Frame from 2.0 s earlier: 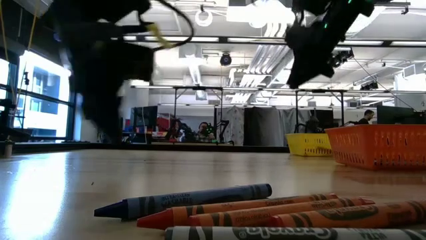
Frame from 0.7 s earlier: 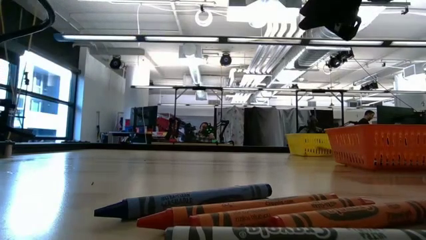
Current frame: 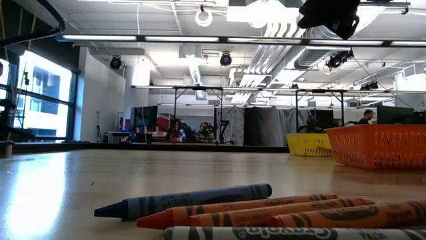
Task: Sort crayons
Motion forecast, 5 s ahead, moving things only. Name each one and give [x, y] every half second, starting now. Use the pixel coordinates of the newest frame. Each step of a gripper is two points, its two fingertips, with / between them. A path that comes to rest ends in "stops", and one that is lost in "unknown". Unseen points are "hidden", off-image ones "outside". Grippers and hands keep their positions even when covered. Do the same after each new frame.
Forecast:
gray crayon: hidden [93, 88] hidden hidden hidden hidden hidden hidden [386, 179] [397, 187] [408, 194]
robot's left gripper: outside [99, 88]/[99, 88] outside outside outside outside outside outside outside outside [201, 33]/[203, 19]
robot's right gripper: [302, 16]/[301, 26] [305, 26]/[304, 34] outside/[271, 1] outside outside outside outside outside outside [288, 25]/[288, 25] [331, 22]/[329, 36]

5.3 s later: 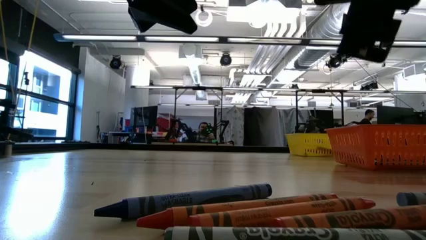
gray crayon: [414, 199] [413, 199] [413, 199] [413, 199] [413, 199] [413, 199] [418, 195] [421, 193] [371, 169] stops
robot's left gripper: [196, 29]/[196, 12] outside outside outside outside outside outside outside outside outside outside
robot's right gripper: [343, 36]/[341, 50] [399, 88]/[391, 102] outside outside outside outside outside outside outside outside outside

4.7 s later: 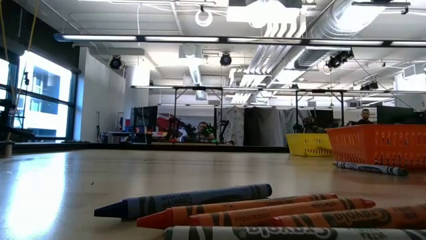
blue crayon: [184, 201] [184, 201] [184, 201] [184, 201] [184, 201] [184, 201] [184, 201] [188, 199] [194, 194] [200, 189] [207, 188]
robot's left gripper: outside outside outside outside [216, 44]/[227, 6] [192, 139]/[198, 116] [180, 190]/[177, 193] [171, 203]/[166, 214] [166, 201]/[160, 214] [160, 212]/[159, 214] [172, 212]/[172, 212]

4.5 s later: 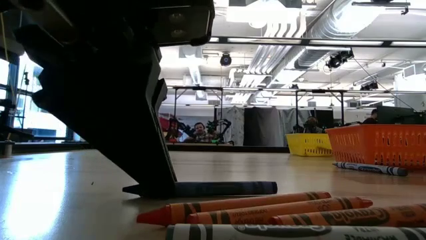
blue crayon: [200, 189] [207, 188] [215, 187] [222, 185] [295, 98] [335, 52] [363, 57] [391, 63] [398, 74] [389, 91] hidden
robot's left gripper: [160, 212]/[159, 214] [172, 212]/[172, 212] [182, 205]/[182, 205] [196, 191]/[196, 191] [279, 92]/[279, 92] [326, 53]/[326, 53] [349, 27]/[349, 27] [391, 60]/[391, 60] [382, 99]/[382, 99] [379, 105]/[380, 105] [374, 113]/[385, 110]

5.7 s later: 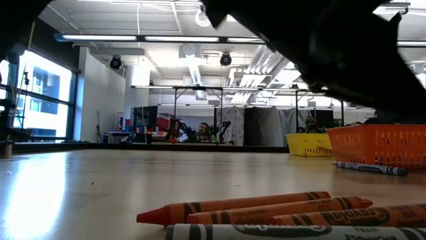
gray crayon: [371, 169] [371, 169] [371, 169] [371, 169] [371, 169] [371, 169] [371, 169] [370, 169] [369, 169] [366, 169] [362, 169]
robot's left gripper: outside [309, 154]/[314, 163] [237, 88]/[237, 95] [175, 25]/[173, 27] outside outside outside outside stops
robot's right gripper: outside outside outside [406, 84]/[416, 91] [413, 107]/[425, 112] [413, 151]/[423, 149] [388, 155]/[399, 153] [394, 175]/[408, 172] [371, 173]/[386, 170] [374, 174]/[388, 173] [380, 198]/[393, 194]

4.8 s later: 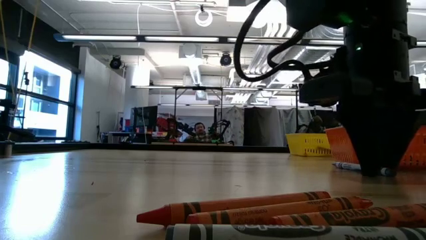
gray crayon: [364, 169] [358, 168] [352, 168] [347, 167] [337, 145] [369, 51] hidden hidden hidden hidden hidden
robot's left gripper: outside outside outside outside outside outside outside [208, 26]/[215, 28] [208, 24]/[214, 27] [205, 16]/[211, 17] [198, 32]/[203, 32]
robot's right gripper: [372, 181]/[386, 180] [377, 194]/[387, 191] [379, 193]/[380, 193] [369, 178]/[369, 178] [367, 165]/[367, 165] [388, 66]/[388, 66] outside outside outside outside outside

